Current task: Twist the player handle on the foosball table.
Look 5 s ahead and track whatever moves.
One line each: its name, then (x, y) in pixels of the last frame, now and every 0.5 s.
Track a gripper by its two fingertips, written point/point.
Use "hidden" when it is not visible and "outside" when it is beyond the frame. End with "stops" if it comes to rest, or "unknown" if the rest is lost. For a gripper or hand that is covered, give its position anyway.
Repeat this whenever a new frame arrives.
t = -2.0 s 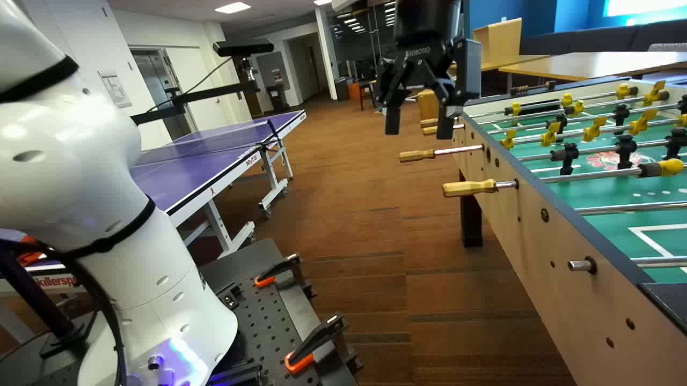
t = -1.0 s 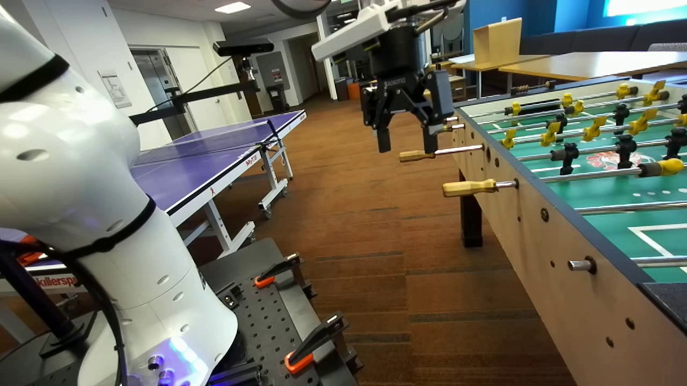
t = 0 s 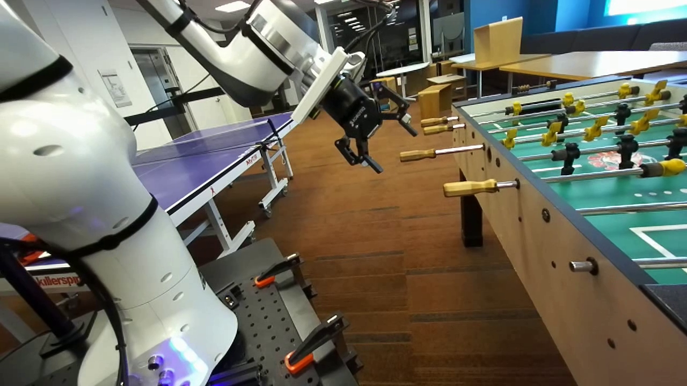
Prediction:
gripper: (414, 137)/(382, 170) (415, 132)/(384, 169) (402, 128)/(385, 166) (405, 143)/(401, 175) (409, 163)/(415, 184) (413, 171)/(421, 189) (411, 182)/(416, 185) (427, 193)/(431, 182) (432, 197)/(436, 181) (436, 205)/(440, 186) (450, 207)/(452, 186)

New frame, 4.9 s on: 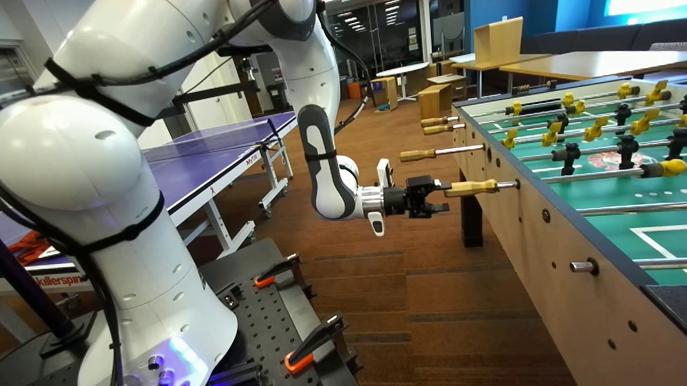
gripper: (447, 208)/(450, 187) (453, 204)/(455, 182) (455, 202)/(456, 181) (458, 197)/(459, 187) (458, 196)/(459, 188) (457, 194)/(459, 190) (457, 192)/(459, 192) stops

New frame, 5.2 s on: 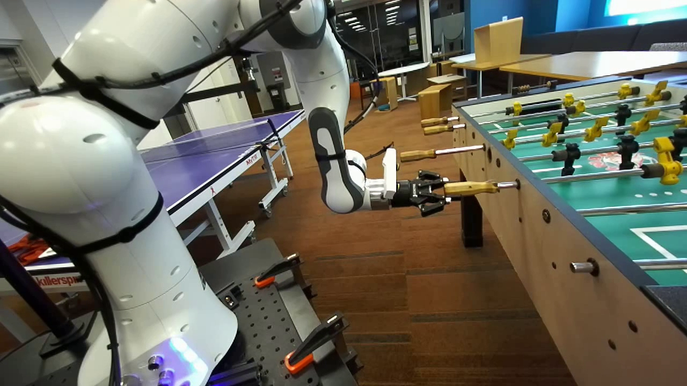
gripper: (457, 186)/(459, 198) (457, 185)/(459, 199) (457, 185)/(459, 198) (458, 184)/(458, 199) (458, 184)/(458, 198) (459, 185)/(458, 197) (459, 187)/(457, 196) (459, 188)/(457, 195) (459, 189)/(457, 194) (451, 204)/(441, 208) (435, 195)/(418, 192)

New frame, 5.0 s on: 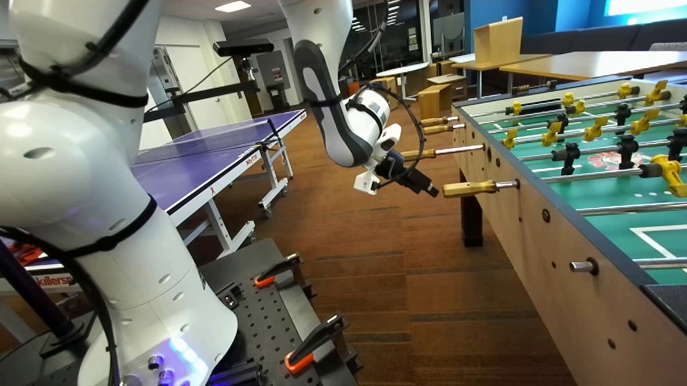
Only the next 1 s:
gripper: (435, 195)/(418, 192) (427, 168)/(414, 161) (431, 145)/(419, 137)

